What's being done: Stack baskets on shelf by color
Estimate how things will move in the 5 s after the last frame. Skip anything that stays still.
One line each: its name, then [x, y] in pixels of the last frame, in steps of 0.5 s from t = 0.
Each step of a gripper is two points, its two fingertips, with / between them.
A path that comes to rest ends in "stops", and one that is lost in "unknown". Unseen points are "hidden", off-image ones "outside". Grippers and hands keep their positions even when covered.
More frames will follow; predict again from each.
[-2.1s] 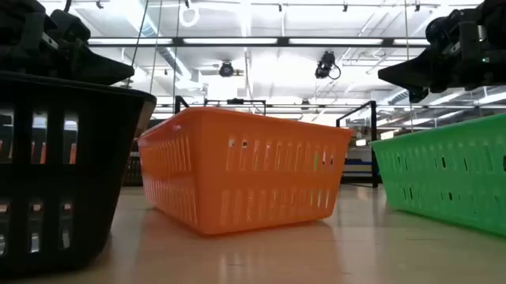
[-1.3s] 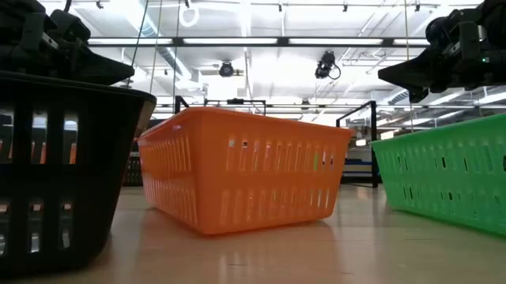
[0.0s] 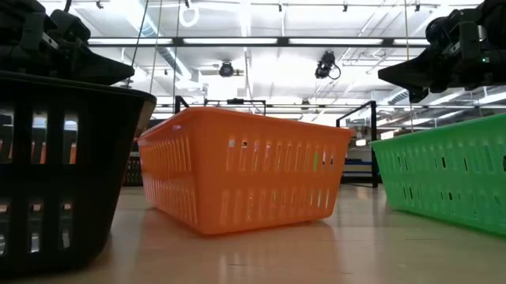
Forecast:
robot's left gripper: [133, 73]/[132, 72] [133, 72]/[132, 71] [133, 57]/[131, 53] [151, 85]/[147, 74] [180, 106]/[181, 99] [193, 129]/[197, 127] [196, 125]/[198, 122] [213, 80]/[214, 75] [221, 88]/[224, 81] [223, 85]/[226, 78] [218, 71]/[220, 63]
robot's right gripper: [376, 76]/[376, 76] [376, 76]/[376, 76] [375, 71]/[375, 71] [376, 68]/[375, 69] [376, 68]/[375, 69] [376, 67]/[375, 68] [375, 68]/[374, 69] [376, 62]/[374, 64] [371, 67]/[365, 72] [339, 95]/[329, 96] [329, 148]/[314, 143]

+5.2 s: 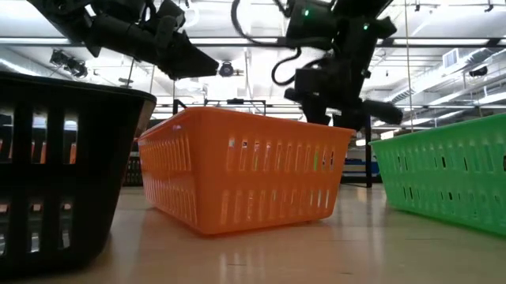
small green slotted basket: [278, 164] hidden hidden [279, 109] [309, 125] [322, 133] [324, 140] [325, 146] stops
robot's left gripper: [217, 73]/[218, 66] [215, 78]/[217, 70] [215, 78]/[216, 71] [215, 77]/[217, 71] [215, 78]/[216, 72] [215, 78]/[216, 72] [215, 78]/[216, 72] [215, 79]/[216, 73] [214, 80]/[216, 74] [214, 81]/[215, 75] [212, 67]/[209, 58]
robot's right gripper: [327, 161]/[312, 156] [317, 167]/[312, 165] [297, 134]/[296, 133] [285, 100]/[285, 100] [318, 123]/[318, 123] [327, 132]/[327, 132] [328, 135]/[327, 134] [323, 128]/[321, 127] [330, 81]/[332, 86] [362, 78]/[371, 83] [374, 128]/[389, 131]

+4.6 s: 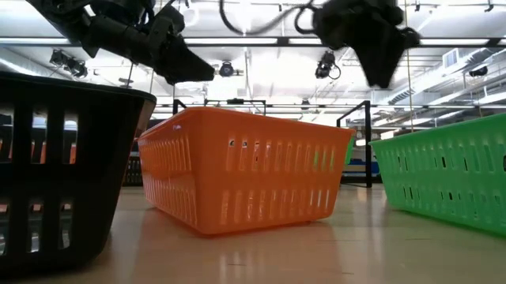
small black slotted basket: [433, 174] [433, 174] [433, 174] [433, 174] [368, 133] [301, 85] [270, 87] [257, 114] hidden hidden hidden
robot's left gripper: [214, 77]/[214, 71] [211, 66]/[207, 56] [205, 62]/[198, 50] [204, 57]/[197, 44] [204, 56]/[197, 44] [201, 46]/[194, 32] [197, 31]/[189, 15] [198, 33]/[191, 17] [201, 36]/[195, 23] [202, 44]/[199, 33] [202, 45]/[198, 33]
robot's right gripper: [376, 88]/[386, 92] [377, 137]/[391, 139] [397, 163]/[411, 162] [414, 170]/[415, 169] [371, 130]/[372, 130] [297, 58]/[297, 59] [275, 74]/[274, 74] [259, 107]/[259, 107] [257, 125]/[257, 124] [268, 143]/[268, 143] [267, 146]/[267, 145]

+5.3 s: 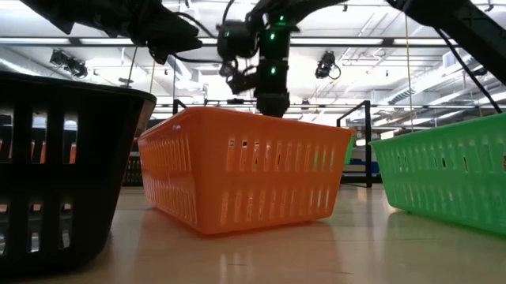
small orange slotted basket: [40, 174] [40, 174] [40, 174] [40, 174] [40, 174] [40, 174] [40, 174] [40, 174] [89, 145] [170, 96] [212, 91]
robot's left gripper: [202, 45]/[198, 33] [177, 80]/[181, 75] [141, 128]/[148, 126] [100, 116]/[105, 112] [26, 120]/[11, 112] outside outside outside outside [149, 71]/[148, 71] [207, 78]/[207, 78]
robot's right gripper: [269, 137]/[269, 134] [272, 54]/[274, 54] [256, 20]/[257, 23] [276, 62]/[276, 63] [287, 59]/[287, 61] [290, 51]/[290, 53] [291, 51]/[291, 53] [292, 49]/[292, 52] [287, 43]/[287, 47] [295, 44]/[295, 47] [319, 47]/[318, 51]

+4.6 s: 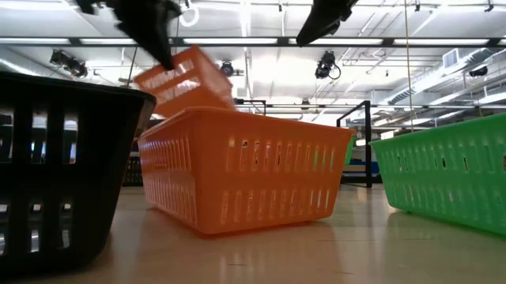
small orange slotted basket: [187, 87] [218, 92] [207, 124] hidden hidden hidden hidden hidden hidden hidden hidden
robot's left gripper: [174, 69]/[173, 69] [211, 81]/[211, 81] [208, 114]/[207, 114] [212, 133]/[212, 134] [213, 135]/[213, 136] [216, 133]/[217, 136] [214, 138]/[214, 141] [215, 146]/[216, 150] [218, 146]/[220, 149] [217, 146]/[221, 148] [220, 137]/[222, 139]
robot's right gripper: [298, 42]/[297, 46] [321, 48]/[321, 52] [322, 46]/[321, 50] [328, 62]/[327, 65] [324, 61]/[323, 64] stops

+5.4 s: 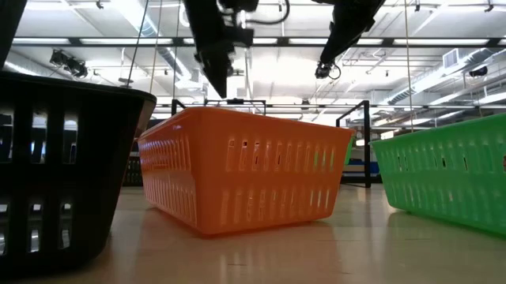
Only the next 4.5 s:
small black slotted basket: [126, 168] [126, 168] [126, 168] [126, 168] [126, 168] [125, 165] [127, 147] [154, 81] [228, 75] [256, 103]
robot's left gripper: [223, 97]/[224, 98] [154, 74]/[153, 74] [123, 120]/[123, 122] [119, 142]/[121, 142] [116, 152]/[117, 153] [113, 167]/[113, 168] [108, 142]/[108, 142] [139, 61]/[139, 62] [216, 73]/[216, 73] [252, 103]/[252, 103]
robot's right gripper: [322, 60]/[322, 63] [324, 57]/[322, 60] [324, 46]/[322, 51] [325, 44]/[322, 49] [325, 45]/[322, 49] [324, 44]/[322, 49] [321, 45]/[319, 48] [318, 44]/[316, 47] [329, 23]/[328, 27] [338, 23]/[337, 27]

